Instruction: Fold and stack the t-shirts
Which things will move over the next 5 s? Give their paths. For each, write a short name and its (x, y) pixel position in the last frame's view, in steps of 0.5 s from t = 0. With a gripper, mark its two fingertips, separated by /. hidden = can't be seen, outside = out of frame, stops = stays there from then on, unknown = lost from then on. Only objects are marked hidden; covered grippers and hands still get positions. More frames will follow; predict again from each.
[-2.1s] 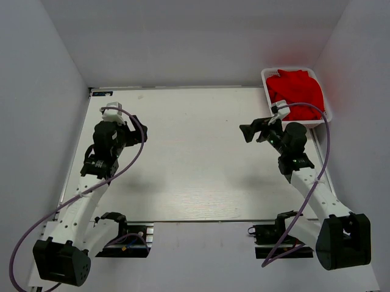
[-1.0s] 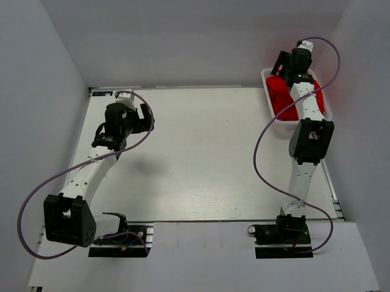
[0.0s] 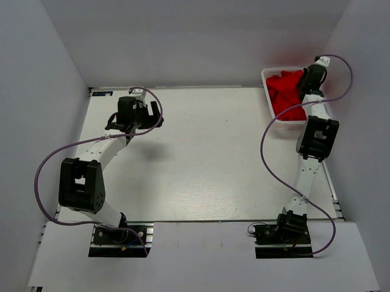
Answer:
red t-shirt: (295, 94) (298, 82) (298, 65) (266, 65) (211, 112) (214, 144) stops
robot's left gripper: (146, 120)/(163, 119) (146, 119)/(163, 119) (142, 115)/(160, 115) (136, 117)/(155, 116) (123, 129)/(142, 123) (142, 139)/(159, 136) (166, 123)/(182, 122) (184, 125)/(198, 127) (193, 127)/(193, 127) (187, 132)/(187, 132) (187, 132)/(187, 132)
robot's right gripper: (304, 81)/(304, 81) (323, 51)/(323, 51) (327, 17)/(327, 17) (258, 21)/(258, 21) (208, 84)/(208, 84) (212, 130)/(224, 125) (239, 124)/(256, 125) (250, 124)/(268, 129) (253, 129)/(271, 135) (244, 141)/(260, 144) (236, 143)/(251, 143)

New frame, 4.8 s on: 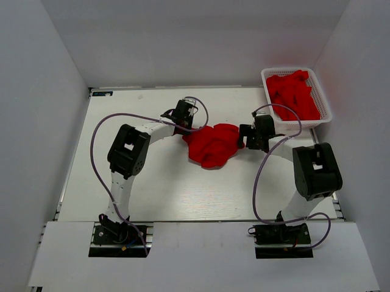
red t-shirt: (213, 144) (211, 144) (221, 134) (226, 106) (225, 99) (216, 107) (214, 72) (192, 112) (197, 142) (197, 144) (199, 147)
robot's left gripper: (187, 132)/(187, 132) (187, 132)/(187, 132) (182, 114)/(182, 114) (164, 67)/(164, 67) (101, 49)/(101, 49) (118, 38)/(118, 38) (137, 30)/(137, 30) (108, 109)/(128, 105) (119, 128)/(139, 123) (138, 149)/(156, 147) (140, 150)/(158, 148)
robot's right gripper: (238, 144)/(255, 145) (236, 145)/(236, 145) (251, 119)/(251, 119) (280, 86)/(280, 86) (322, 63)/(322, 63) (299, 48)/(299, 48) (285, 37)/(285, 37) (247, 132)/(257, 130) (234, 135)/(251, 132) (226, 122)/(242, 122) (234, 146)/(250, 150)

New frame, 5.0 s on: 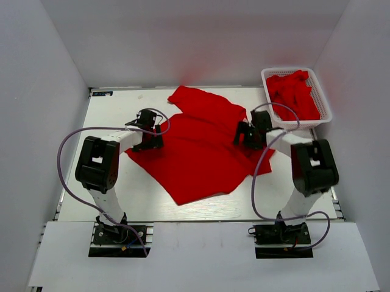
red t-shirt: (199, 146) (204, 168) (204, 168) (204, 169) (208, 173) (208, 172) (208, 172) (208, 172) (208, 171) (208, 171) (208, 149)
robot's left gripper: (140, 151)/(158, 148) (141, 145)/(159, 142) (130, 139)/(148, 134) (127, 138)/(145, 132) (133, 137)/(150, 132) (139, 133)/(155, 130) (147, 130)/(153, 129) (153, 128)/(153, 128) (153, 128)/(153, 128) (154, 128)/(154, 128) (142, 94)/(142, 94)
robot's right gripper: (234, 144)/(250, 148) (229, 181)/(244, 181) (221, 124)/(237, 122) (221, 138)/(237, 138) (233, 159)/(250, 160) (232, 124)/(250, 125) (238, 118)/(255, 121) (236, 112)/(252, 115) (241, 113)/(252, 115) (247, 114)/(247, 114) (271, 73)/(271, 73)

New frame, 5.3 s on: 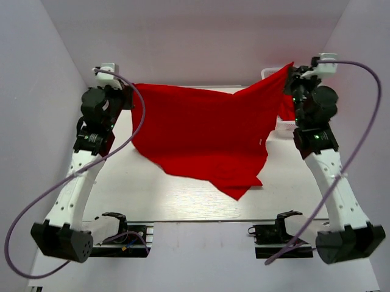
red t-shirt: (208, 130) (223, 121) (230, 136) (220, 159) (202, 155) (197, 147) (196, 148) (194, 151) stops
robot's left gripper: (131, 86)/(131, 86) (100, 72)/(100, 72) (57, 74)/(57, 74) (112, 64)/(112, 64) (143, 101)/(143, 101) (144, 97)/(144, 97) (145, 98)/(145, 98) (139, 98)/(139, 98) (136, 106)/(136, 106) (124, 116)/(137, 113) (114, 108)/(131, 102)
robot's right gripper: (291, 66)/(291, 66) (356, 38)/(356, 38) outside (318, 10)/(318, 10) (244, 76)/(244, 76) (236, 81)/(236, 81) (241, 91)/(241, 91) (248, 106)/(248, 106) (246, 124)/(246, 124) (235, 144)/(241, 143) (232, 146)/(247, 144)

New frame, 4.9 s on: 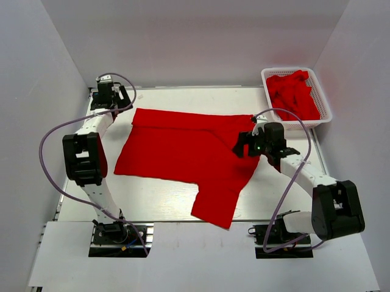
red t-shirt: (194, 154) (194, 154) (196, 149) (200, 141) stops
robot's left gripper: (111, 111)/(128, 105) (138, 114)/(153, 110) (138, 114)/(153, 110) (137, 110)/(151, 104) (118, 122)/(135, 114) (118, 173)/(134, 162) (121, 169)/(133, 162) (133, 161)/(133, 161) (134, 162)/(134, 162) (133, 167)/(133, 167) (135, 169)/(135, 169)
robot's right gripper: (233, 149)/(248, 146) (230, 130)/(245, 132) (229, 119)/(244, 123) (229, 109)/(243, 110) (227, 116)/(243, 110) (227, 144)/(244, 141) (228, 147)/(244, 145) (230, 160)/(246, 157) (231, 195)/(249, 193) (229, 199)/(246, 198) (236, 190)/(236, 190)

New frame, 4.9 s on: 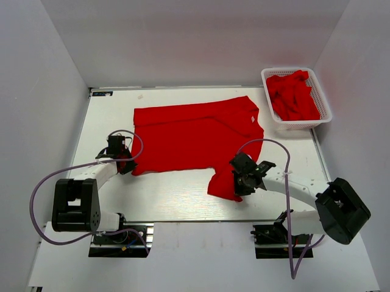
red t-shirt: (200, 141) (199, 139) (197, 135) (197, 131) (197, 128) (197, 125) stops
robot's left gripper: (134, 168)/(134, 168) (136, 166)/(136, 166) (137, 153)/(137, 153) (134, 145)/(134, 145) (133, 136)/(133, 136) (133, 131)/(133, 131) (135, 129)/(135, 129) (124, 124)/(140, 116) (131, 108)/(147, 101) (147, 124)/(161, 118) (148, 135)/(163, 129)
robot's right gripper: (236, 194)/(236, 194) (235, 169)/(235, 169) (240, 139)/(240, 139) (243, 124)/(243, 124) (244, 113)/(244, 113) (242, 106)/(242, 106) (241, 102)/(241, 102) (231, 97)/(246, 98) (227, 101)/(243, 102) (218, 116)/(231, 117) (216, 107)/(229, 109)

